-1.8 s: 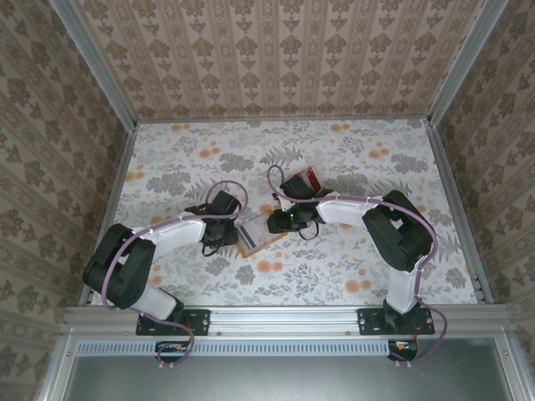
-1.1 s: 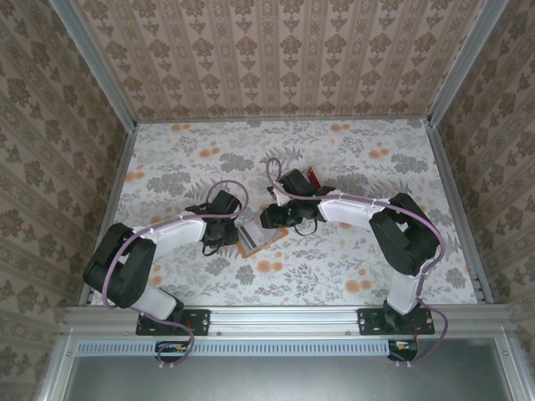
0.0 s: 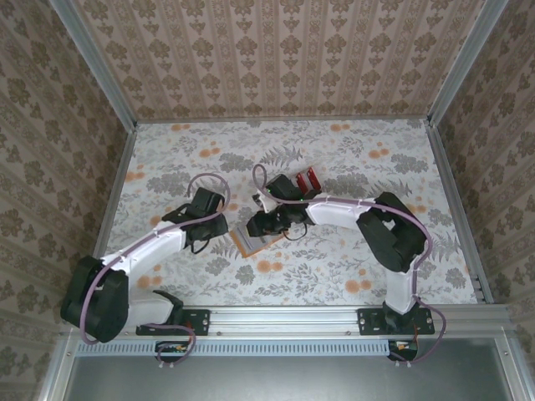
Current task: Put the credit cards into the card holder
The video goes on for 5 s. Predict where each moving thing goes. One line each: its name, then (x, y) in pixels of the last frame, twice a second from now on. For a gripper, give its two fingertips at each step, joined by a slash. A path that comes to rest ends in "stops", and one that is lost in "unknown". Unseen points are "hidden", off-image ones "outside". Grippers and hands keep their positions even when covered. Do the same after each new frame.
red and pale pink card: (313, 179) hidden (313, 179) (315, 179) (315, 180) (316, 180) (317, 180) (317, 179) (319, 176) (322, 170) (322, 169)
robot's left gripper: (213, 227)/(221, 225) (226, 200)/(235, 197) (257, 181)/(266, 179) (279, 179)/(288, 178) (285, 179)/(295, 177) (286, 180)/(296, 178) (287, 180)/(296, 178) (287, 180)/(296, 178) (287, 180)/(296, 178) (287, 180)/(296, 179) (278, 181)/(288, 180)
robot's right gripper: (248, 234)/(255, 233) (280, 191)/(288, 192) (321, 170)/(330, 172) (322, 171)/(332, 173) (317, 170)/(327, 173) (308, 176)/(318, 178) (307, 178)/(317, 179) (306, 176)/(317, 177) (311, 176)/(317, 177) (319, 174)/(320, 174) (327, 166)/(327, 166)

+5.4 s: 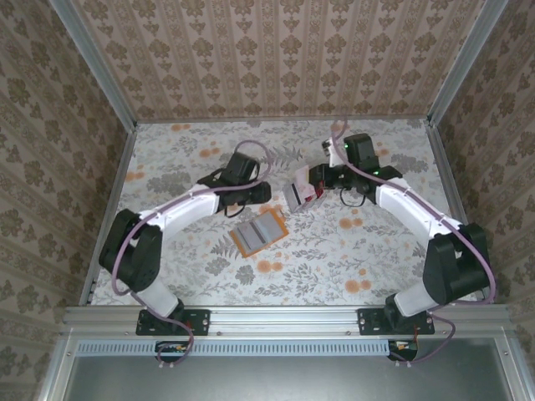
red and pale pink card: (307, 180) (282, 208) (271, 222) (269, 226) (269, 226) (270, 226) (268, 226) (265, 227) (262, 228) (259, 229) (257, 230)
robot's left gripper: (256, 194)/(267, 193) (245, 221)/(254, 219) (238, 243)/(244, 241) (241, 240)/(244, 239) (241, 240)/(244, 239) stops
robot's right gripper: (306, 177)/(307, 177) (277, 208)/(277, 208) (272, 220)/(272, 220) (269, 221)/(269, 221) (271, 219)/(271, 219) (272, 220)/(272, 221) (270, 221)/(270, 221) (268, 222)/(268, 223) (258, 224)/(259, 224) (261, 225)/(267, 224) (270, 227)/(270, 227)

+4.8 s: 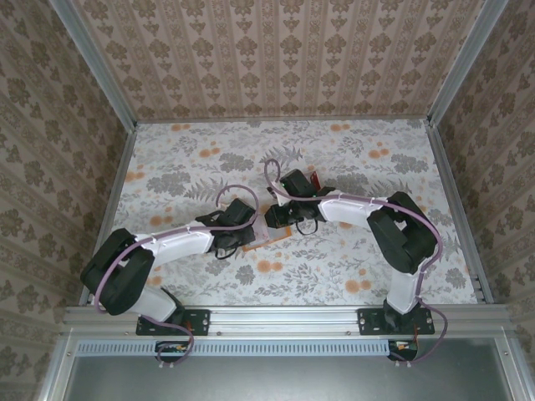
red and pale pink card: (257, 230) (256, 230) (254, 231) (253, 231) (253, 233) (252, 234) (258, 231) (267, 228) (271, 226) stops
robot's left gripper: (243, 236)/(245, 236) (243, 236)/(245, 235) (236, 239)/(243, 236) (223, 240)/(230, 238) (229, 206)/(235, 204) (228, 227)/(231, 226) (233, 238)/(236, 238) (244, 237)/(248, 236) (251, 237)/(258, 235) (227, 225)/(237, 222) (219, 214)/(229, 210)
robot's right gripper: (266, 222)/(269, 221) (265, 229)/(266, 229) (265, 229)/(266, 229) (282, 223)/(283, 222) (285, 240)/(286, 240) (279, 235)/(280, 234) (264, 214)/(266, 214) (260, 216)/(261, 216) (261, 211)/(264, 210) (283, 187)/(287, 186) (315, 183)/(325, 184)

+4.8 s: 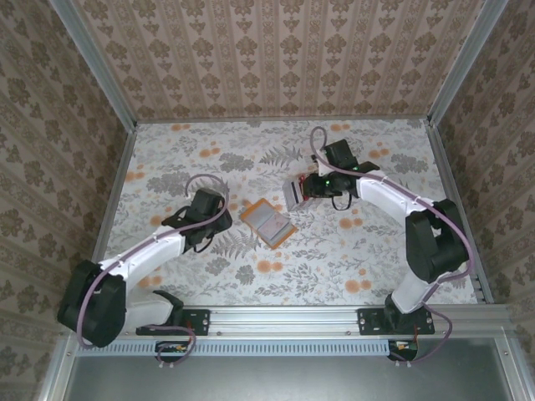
red and white striped card: (314, 183) (314, 183) (314, 183) (312, 184) (312, 184) (313, 183) (315, 181) (317, 180) (319, 178) (297, 186) (273, 195)
robot's left gripper: (215, 221)/(225, 217) (231, 209)/(241, 206) (235, 208)/(245, 205) (236, 208)/(246, 205) (236, 208)/(246, 205) (236, 208)/(246, 205) (236, 208)/(246, 205) (236, 215)/(245, 213) (236, 221)/(245, 219) (236, 226)/(241, 225) (227, 229)/(234, 228)
robot's right gripper: (305, 190)/(311, 190) (319, 177)/(330, 179) (306, 179)/(317, 180) (304, 182)/(315, 183) (304, 184)/(314, 184) (306, 182)/(313, 182) (312, 180)/(312, 180) (317, 172)/(318, 172) (315, 178)/(315, 178) (275, 203)/(275, 203) (269, 186)/(269, 186)

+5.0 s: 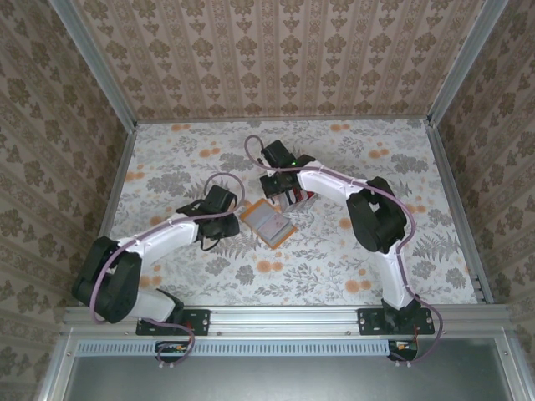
orange card holder: (268, 223) (266, 241) (267, 245) (267, 245) (267, 247) (267, 246) (268, 246) (270, 242) stops
red and pale pink card: (273, 226) (273, 241) (274, 245) (274, 245) (275, 246) (275, 246) (276, 244) (278, 239) stops
red and white striped card: (273, 195) (266, 210) (272, 215) (279, 241) (280, 246) (278, 246) (276, 244) (274, 239) stops
robot's left gripper: (226, 229)/(233, 227) (219, 229)/(228, 227) (224, 229)/(233, 227) (237, 231)/(245, 230) (242, 239)/(246, 238) stops
robot's right gripper: (269, 188)/(269, 188) (261, 209)/(261, 209) (268, 212)/(268, 212) (279, 237)/(279, 237) (279, 244)/(279, 244) (277, 241)/(277, 241) (275, 240)/(275, 240) (272, 235)/(272, 235) (271, 234)/(271, 234) (272, 237)/(278, 235) (281, 234)/(283, 234)

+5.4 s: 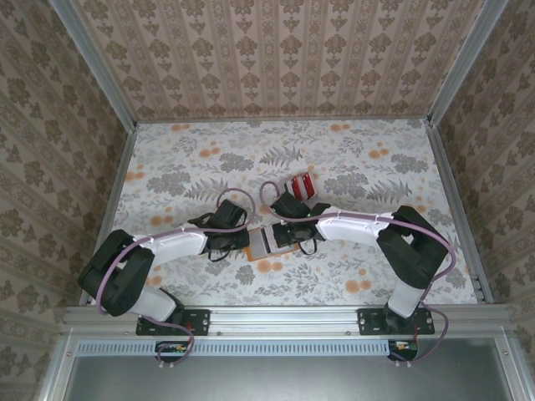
robot's left gripper: (242, 241)/(245, 240) (242, 240)/(245, 240) (242, 240)/(245, 240) (226, 242)/(236, 240) (234, 252)/(246, 248) (244, 247)/(249, 245) (243, 242)/(248, 240) (246, 234)/(252, 233) (247, 232)/(253, 231) (244, 239)/(249, 237) (240, 242)/(248, 239)
robot's right gripper: (280, 237)/(281, 236) (271, 242)/(272, 241) (265, 244)/(266, 243) (291, 227)/(295, 226) (291, 232)/(300, 233) (285, 231)/(292, 232) (283, 232)/(290, 232) (285, 231)/(293, 230) (275, 231)/(277, 231) (268, 238)/(270, 238) (257, 239)/(259, 238)

